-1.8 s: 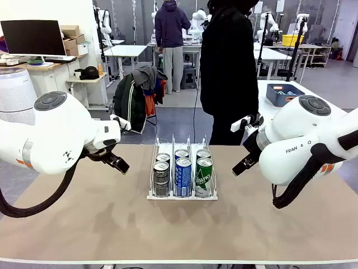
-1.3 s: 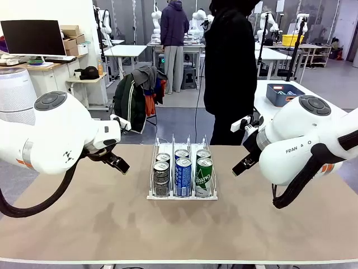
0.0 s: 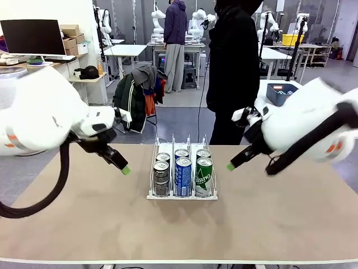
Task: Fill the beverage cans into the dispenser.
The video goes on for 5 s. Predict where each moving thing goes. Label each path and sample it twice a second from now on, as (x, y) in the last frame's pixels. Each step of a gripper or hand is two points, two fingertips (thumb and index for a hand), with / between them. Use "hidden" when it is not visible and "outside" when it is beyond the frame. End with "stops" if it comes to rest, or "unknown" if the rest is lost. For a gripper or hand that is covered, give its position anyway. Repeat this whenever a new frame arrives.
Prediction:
robot's left gripper: (127, 175)/(112, 164) (109, 146)/(98, 136) (90, 113)/(79, 104) (88, 110)/(77, 101) (88, 110)/(77, 101) (88, 111)/(77, 101) (88, 111)/(77, 101) (87, 105)/(77, 97) (78, 59)/(67, 55) (75, 39)/(62, 35) (76, 40)/(63, 34)
robot's right gripper: (245, 160)/(230, 170) (272, 128)/(260, 134) (296, 90)/(284, 94) (305, 87)/(292, 91) (307, 75)/(295, 80) (325, 40)/(317, 47) (339, 27)/(332, 31) stops

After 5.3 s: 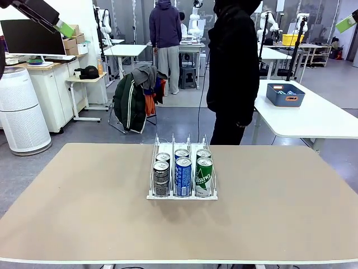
blue plastic basket: (285, 95) (285, 95) (285, 95) (285, 95) (285, 95) (285, 95) (285, 95) (285, 95) (285, 95) (287, 91) (283, 69)
hand on the left: outside outside outside outside outside outside outside outside (291, 98)/(289, 103) (296, 91)/(296, 95) (288, 66)/(288, 71)
robot's left gripper: (70, 37)/(56, 31) (61, 27)/(46, 21) (60, 25)/(45, 20) (62, 26)/(48, 21) (65, 24)/(52, 19) stops
robot's right gripper: (347, 24)/(340, 28) outside/(350, 25) stops

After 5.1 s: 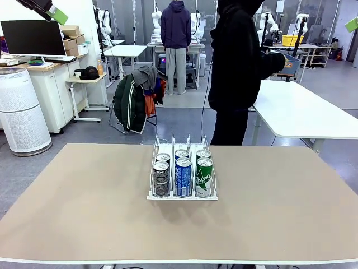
blue plastic basket: (282, 65) (270, 66) (245, 74) (207, 78) (182, 81) (178, 87) (179, 91) stops
black Pepsi can with lime patch: hidden hidden (237, 73) hidden hidden hidden (172, 89) (173, 89) (173, 89) (169, 86) (154, 62)
hand on the left: (286, 61)/(287, 66) (260, 60)/(263, 67) (221, 63)/(225, 73) (180, 64)/(180, 74) (155, 67)/(152, 75) (149, 74)/(146, 81) (149, 79)/(147, 86) (150, 79)/(146, 87) (158, 81)/(153, 86) (170, 82)/(167, 86) (153, 61)/(155, 69)
hand on the right: outside (271, 56)/(277, 59) (259, 62)/(265, 67) (228, 67)/(234, 73) (209, 70)/(215, 78) (204, 75)/(211, 82) (203, 78)/(210, 85) stops

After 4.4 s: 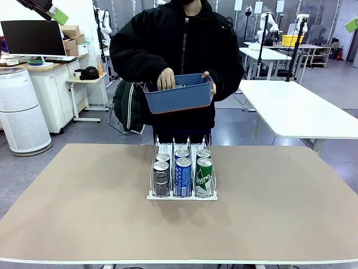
blue plastic basket: (178, 93) (180, 93) (181, 92) (181, 88) (180, 85) (180, 84) (182, 88) stops
black Pepsi can with lime patch: (172, 91) (157, 67) (136, 55) (108, 74) (108, 75) (109, 75) (109, 75) (108, 77) stops
hand on the left: (174, 86)/(169, 89) (156, 65)/(157, 72) (136, 53)/(137, 65) (120, 71)/(105, 84) (121, 71)/(106, 85) (122, 72)/(107, 86) (122, 73)/(107, 86) (122, 74)/(106, 88) stops
robot's left gripper: (65, 24)/(52, 19) (65, 24)/(52, 19) (65, 24)/(52, 19) (65, 24)/(52, 19) (65, 24)/(52, 19) (65, 24)/(52, 19) (66, 26)/(53, 22) (75, 51)/(62, 45) (91, 60)/(78, 51) (93, 58)/(80, 50) (100, 58)/(86, 47)

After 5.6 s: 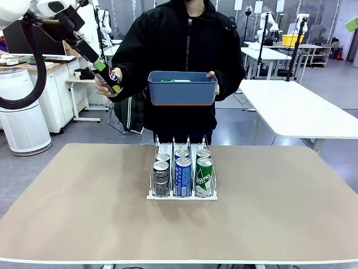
blue plastic basket: (182, 88) (183, 88) (183, 87) (183, 87) (184, 87) (184, 86) (183, 86) (182, 86) (181, 85) (178, 83) (174, 81)
hand on the left: (120, 74)/(105, 89) (120, 73)/(104, 88) (120, 73)/(104, 88) (120, 73)/(104, 88) (121, 75)/(105, 89) (120, 75)/(104, 90) (120, 76)/(104, 91) (120, 75)/(101, 91) (114, 71)/(88, 85) (122, 69)/(107, 85) (135, 67)/(133, 85)
hand on the right: (207, 75)/(216, 85) (207, 75)/(216, 85) (208, 74)/(216, 84) (208, 74)/(216, 84) (209, 74)/(217, 85) (209, 74)/(217, 85) (208, 74)/(217, 84) (208, 73)/(216, 84) (206, 73)/(215, 83) (203, 70)/(212, 81) (199, 68)/(208, 79)
robot's left gripper: (102, 70)/(91, 60) (105, 76)/(95, 66) (108, 76)/(98, 67) (109, 76)/(105, 73) (105, 75)/(105, 75) (106, 78)/(102, 75) stops

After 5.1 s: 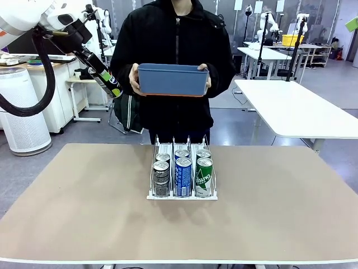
blue plastic basket: (173, 80) (175, 81) (176, 82) (178, 82) (179, 82) (180, 81) stops
black Pepsi can with lime patch: (106, 82) (112, 92) (119, 102) (133, 126) (138, 134) (142, 143) (154, 162) (158, 177) (159, 179) (160, 178) (162, 177)
black Pepsi can: (161, 179) (161, 179) (161, 179) (161, 179) (161, 179) (161, 179) (161, 179) (161, 179) (161, 179) (162, 172) (163, 167)
hand on the left: (137, 67)/(138, 85) (140, 67)/(140, 86) (142, 68)/(143, 87) (143, 69)/(145, 88) (145, 69)/(146, 88) (146, 69)/(148, 88) outside outside outside outside outside
hand on the right: (199, 68)/(208, 79) (201, 69)/(209, 80) (203, 69)/(211, 82) (203, 69)/(212, 82) (205, 69)/(213, 82) (206, 69)/(214, 81) stops
robot's left gripper: (108, 79)/(101, 75) (108, 80)/(101, 75) (116, 94)/(110, 89) (135, 128)/(131, 120) (140, 135)/(137, 127) (142, 143)/(140, 135) (155, 162)/(155, 152) (158, 181)/(158, 169) (159, 183)/(158, 170) (161, 177)/(158, 165) (162, 179)/(160, 167)

